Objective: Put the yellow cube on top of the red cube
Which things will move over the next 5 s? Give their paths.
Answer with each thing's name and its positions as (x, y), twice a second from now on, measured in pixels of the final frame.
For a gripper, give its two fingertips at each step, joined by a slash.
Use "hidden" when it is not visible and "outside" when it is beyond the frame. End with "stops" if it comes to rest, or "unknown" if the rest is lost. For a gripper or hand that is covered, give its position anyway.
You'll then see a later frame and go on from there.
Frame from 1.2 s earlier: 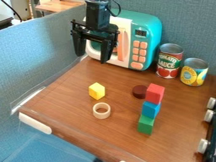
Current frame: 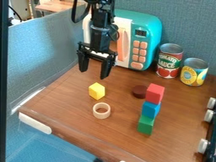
yellow cube: (97, 91) (97, 91) (98, 91) (110, 76) (129, 49) (157, 56) (158, 69) (151, 81) (154, 82) (158, 81) (163, 79)
black robot gripper: (83, 71)/(103, 78) (86, 79)/(105, 86) (90, 88)/(106, 94) (103, 73)/(118, 78) (121, 46)/(139, 52) (147, 52)/(167, 60) (148, 65)/(168, 72) (143, 77)/(162, 83) (145, 79)/(164, 86) (149, 78)/(169, 84) (154, 77)/(173, 83)

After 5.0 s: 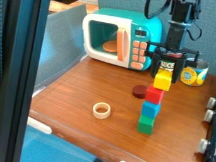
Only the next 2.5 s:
yellow cube: (163, 79) (160, 85) (157, 86) stops
black robot gripper: (154, 77)/(173, 83) (150, 82)/(171, 87) (146, 82)/(171, 88) (134, 77)/(163, 84) (116, 68)/(145, 76) (102, 62)/(131, 69)

